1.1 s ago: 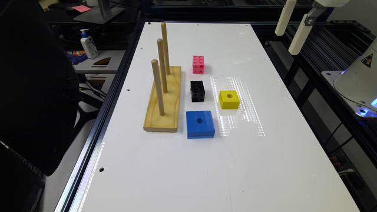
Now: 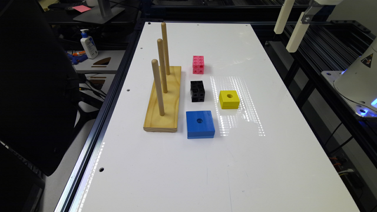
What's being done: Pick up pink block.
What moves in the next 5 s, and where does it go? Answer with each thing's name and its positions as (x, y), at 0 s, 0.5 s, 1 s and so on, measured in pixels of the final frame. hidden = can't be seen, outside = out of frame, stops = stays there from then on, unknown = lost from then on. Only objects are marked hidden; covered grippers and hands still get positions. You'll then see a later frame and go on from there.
gripper: (282, 39) (277, 36) (263, 34) (244, 32) (238, 32) (236, 26) (227, 23) (216, 23) (217, 20) (218, 18) (213, 34)

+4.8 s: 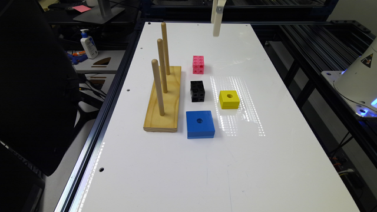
gripper: (215, 29) (213, 38) (211, 43) (207, 45) (202, 54) (203, 60) (201, 64) (199, 66) (198, 67) (198, 65) (198, 59)

